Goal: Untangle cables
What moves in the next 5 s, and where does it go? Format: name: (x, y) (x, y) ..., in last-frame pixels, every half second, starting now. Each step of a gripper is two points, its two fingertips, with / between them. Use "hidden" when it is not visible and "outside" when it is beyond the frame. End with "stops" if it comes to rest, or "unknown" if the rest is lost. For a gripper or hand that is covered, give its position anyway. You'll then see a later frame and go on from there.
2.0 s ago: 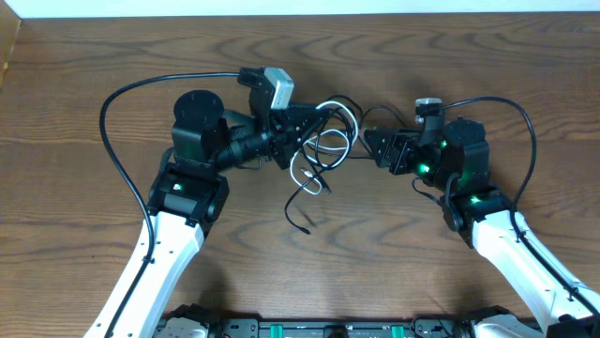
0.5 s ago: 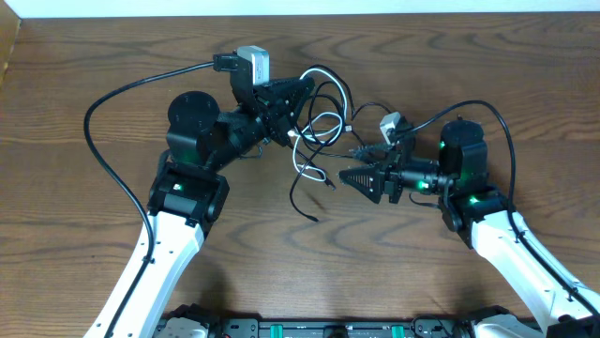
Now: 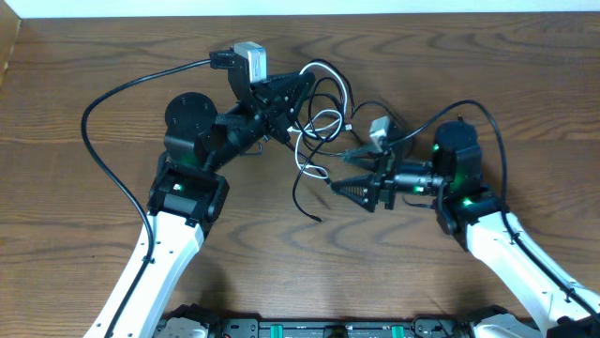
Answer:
white cable: (321, 122) (319, 112) (319, 109) (317, 110) (311, 115) (312, 162) (322, 180) (330, 194) (328, 191) (329, 166) (339, 144)
thick black cable: (319, 129) (317, 118) (316, 114) (313, 114) (310, 119) (307, 162) (316, 179) (323, 192) (322, 189) (323, 163) (332, 141)
robot's left gripper: (311, 73)/(313, 74) (311, 60)/(312, 61) (310, 56)/(312, 57) (308, 66)/(309, 67) (300, 78)/(301, 79) (306, 88)/(313, 92) (309, 100)/(317, 103) (297, 122)/(306, 124) (283, 128)/(319, 132) stops
robot's right gripper: (331, 188)/(339, 161) (301, 221)/(306, 187) (302, 210)/(302, 209) (303, 181)/(303, 181) (339, 134)/(339, 134) (348, 121)/(348, 121) (346, 130)/(353, 121) (345, 143)/(370, 131) (340, 160)/(340, 160) (338, 111)/(338, 111) (353, 113)/(353, 113)

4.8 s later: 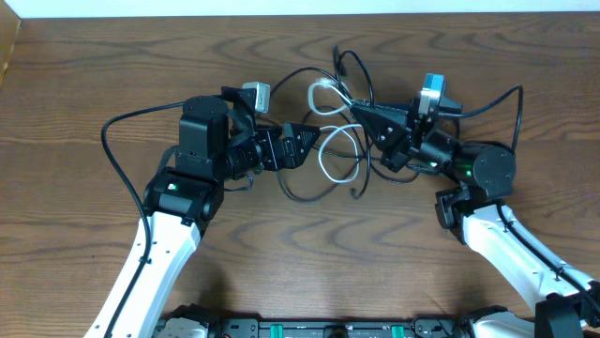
white cable: (337, 135) (342, 152) (344, 149) (345, 149) (346, 148) (350, 141) (351, 142) (348, 148) (346, 153) (339, 153) (329, 151)
thick black cable: (328, 133) (335, 148) (335, 148) (337, 148) (339, 146) (344, 138) (346, 138) (343, 143) (339, 147) (330, 143) (318, 134)
thin black cable: (380, 149) (380, 149) (380, 149) (380, 149) (380, 149) (380, 149) (379, 151) (376, 155) (374, 158) (369, 160) (363, 163)
robot's left gripper: (283, 128)/(319, 132) (283, 128)/(319, 132) (283, 128)/(319, 132) (283, 128)/(319, 132) (284, 125)/(319, 126) (299, 116)/(317, 100) (337, 126)/(350, 103) (343, 126)/(356, 101) (345, 118)/(354, 99) (348, 109)/(349, 107) (310, 98)/(311, 97)
robot's right gripper: (354, 109)/(354, 109) (351, 115)/(351, 115) (354, 113)/(354, 113) (359, 110)/(359, 110) (360, 109)/(360, 109) (374, 96)/(374, 96) (372, 99)/(372, 99) (358, 110)/(358, 110) (346, 118)/(346, 118) (340, 119)/(340, 119) (358, 103)/(359, 102)

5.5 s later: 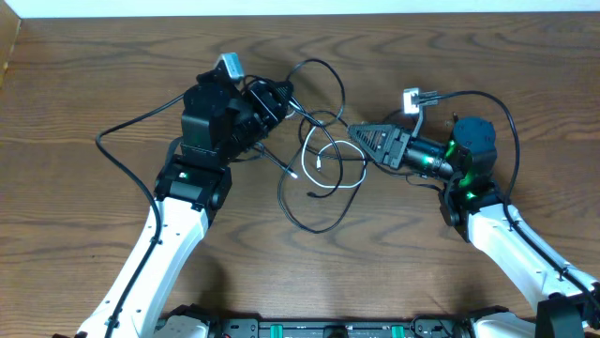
white cable: (319, 148) (307, 146) (298, 129) (297, 126) (298, 131) (286, 135) (292, 138) (299, 139) (309, 143) (315, 151) (314, 153)
thick black cable: (306, 125) (290, 127) (283, 104) (282, 100) (285, 112) (262, 112) (269, 115) (283, 115) (304, 125) (318, 133) (327, 134)
thin black cable: (357, 165) (350, 163) (347, 153) (347, 151) (347, 155) (342, 157) (343, 157) (345, 158) (348, 160) (352, 162) (352, 162)
robot's left gripper: (288, 84)/(289, 83) (271, 90)/(272, 89) (267, 65)/(269, 65) (266, 63)/(266, 62) (271, 74)/(272, 73) (244, 78)/(245, 77) (255, 81)/(256, 80) (263, 81)/(263, 80) (283, 94)/(284, 94) (304, 120)/(305, 120) (307, 125)/(308, 126)
robot's right gripper: (350, 131)/(354, 131) (343, 160)/(345, 152) (339, 170)/(342, 159) (323, 166)/(324, 164) (326, 151)/(327, 149) (323, 151)/(331, 139) (312, 170)/(318, 155) (316, 161)/(316, 161) (348, 122)/(348, 122) (358, 110)/(358, 110) (376, 105)/(376, 105)

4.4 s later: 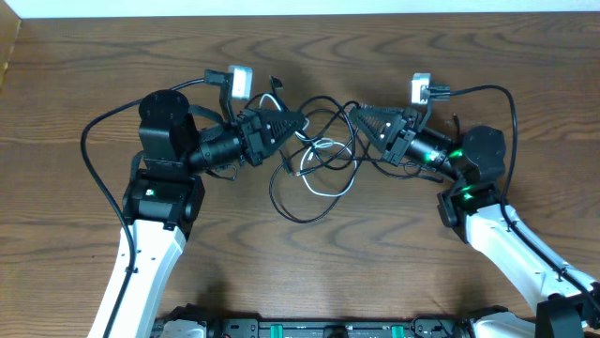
white cable: (315, 151) (314, 153) (323, 160) (337, 171) (331, 174) (318, 163) (304, 146) (300, 142) (307, 150) (310, 155) (310, 158)
thick black cable: (317, 132) (325, 134) (341, 143) (360, 158) (350, 180) (317, 146) (309, 124) (306, 122) (315, 136) (323, 140) (328, 141)
robot's left gripper: (304, 118)/(305, 119) (305, 123)/(306, 124) (325, 145)/(325, 145) (344, 167)/(345, 168) (347, 165)/(348, 167) (314, 125)/(314, 126) (292, 93)/(293, 94) (290, 89)/(291, 89) (301, 120)/(301, 122) (303, 138)/(303, 140) (304, 141)/(304, 142)
robot's right gripper: (354, 112)/(354, 112) (375, 105)/(375, 105) (379, 101)/(379, 101) (383, 94)/(383, 94) (375, 92)/(375, 92) (360, 125)/(365, 114) (347, 174)/(346, 149) (346, 165)/(346, 165) (358, 136)/(358, 136) (366, 126)/(366, 126) (379, 119)/(379, 119)

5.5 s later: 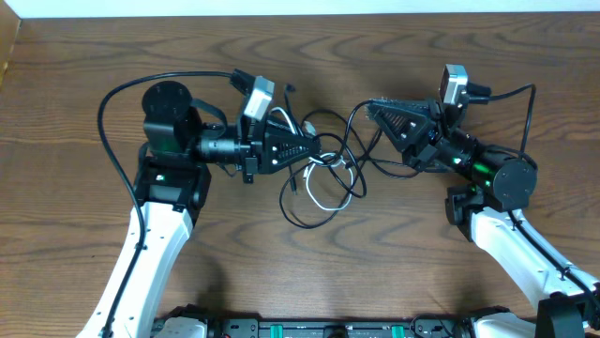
white cable: (319, 163) (322, 163) (322, 164) (322, 165) (321, 164) (319, 163) (319, 162) (311, 159) stops
thick black cable: (337, 146) (339, 144) (340, 144) (338, 143) (331, 141) (328, 142) (323, 145) (303, 139) (296, 135) (306, 133) (317, 132)
robot's left gripper: (319, 147)/(319, 148) (322, 147)/(322, 149) (323, 147)/(323, 149) (325, 144)/(325, 146) (330, 133)/(330, 135) (326, 118)/(327, 119) (334, 148)/(334, 150) (326, 135)/(326, 136) (292, 97)/(292, 97) (292, 95)/(292, 95) (299, 117)/(299, 119)
robot's right gripper: (370, 108)/(370, 108) (373, 101)/(373, 101) (377, 96)/(377, 96) (372, 98)/(372, 98) (350, 103)/(350, 103) (343, 105)/(343, 105) (357, 95)/(357, 95) (365, 102)/(366, 92) (352, 191)/(345, 154) (347, 168)/(347, 168) (358, 121)/(358, 121)

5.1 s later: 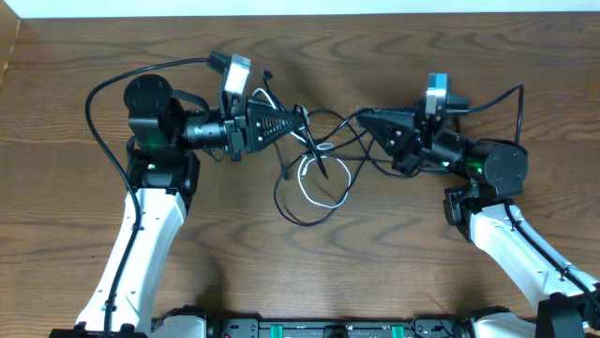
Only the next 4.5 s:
white cable: (310, 159) (310, 160) (321, 162) (322, 162) (325, 166) (325, 165) (321, 162) (319, 160) (311, 151) (300, 138)
thick black cable: (319, 131) (321, 131) (333, 138) (335, 138) (339, 145) (340, 144) (334, 137) (328, 136) (302, 113) (289, 91)
thin black cable: (354, 165) (354, 165) (358, 166) (358, 166) (359, 166) (359, 166) (357, 166) (357, 166) (353, 162) (347, 153)
robot's left gripper: (300, 121)/(301, 122) (302, 126)/(302, 128) (318, 136)/(318, 138) (321, 135)/(321, 137) (335, 143)/(335, 145) (338, 131)/(339, 133) (334, 117)/(334, 118) (330, 113)/(330, 114) (302, 84)/(303, 84) (284, 58)/(285, 58)
robot's right gripper: (361, 116)/(361, 116) (367, 108)/(367, 108) (376, 101)/(376, 101) (381, 94)/(381, 94) (378, 88)/(378, 88) (372, 88)/(372, 88) (370, 90)/(370, 90) (364, 92)/(364, 90) (360, 109)/(362, 108) (335, 126)/(339, 126)

